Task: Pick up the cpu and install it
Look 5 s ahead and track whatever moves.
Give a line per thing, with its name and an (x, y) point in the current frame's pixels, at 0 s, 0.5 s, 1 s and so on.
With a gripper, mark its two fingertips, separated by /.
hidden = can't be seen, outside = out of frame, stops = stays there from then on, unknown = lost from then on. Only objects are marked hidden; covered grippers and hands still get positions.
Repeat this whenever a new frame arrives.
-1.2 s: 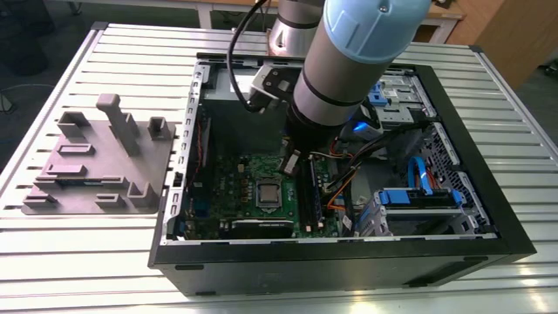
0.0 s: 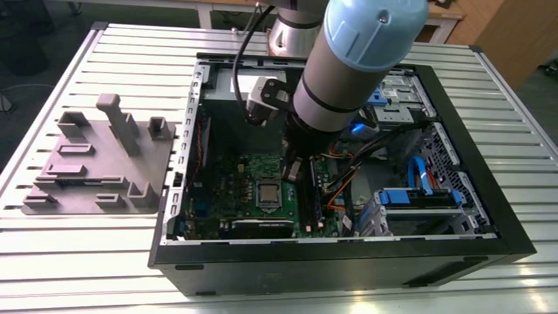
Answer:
gripper: (291, 172)/(291, 173) (291, 175)/(291, 175) (292, 176)/(292, 176) (290, 177)/(290, 177) (289, 178)/(289, 178) (289, 179)/(289, 180) (290, 180)/(290, 180) (290, 182)/(290, 183) (290, 185)/(290, 185) (290, 190)/(290, 190) (290, 194)/(290, 195)

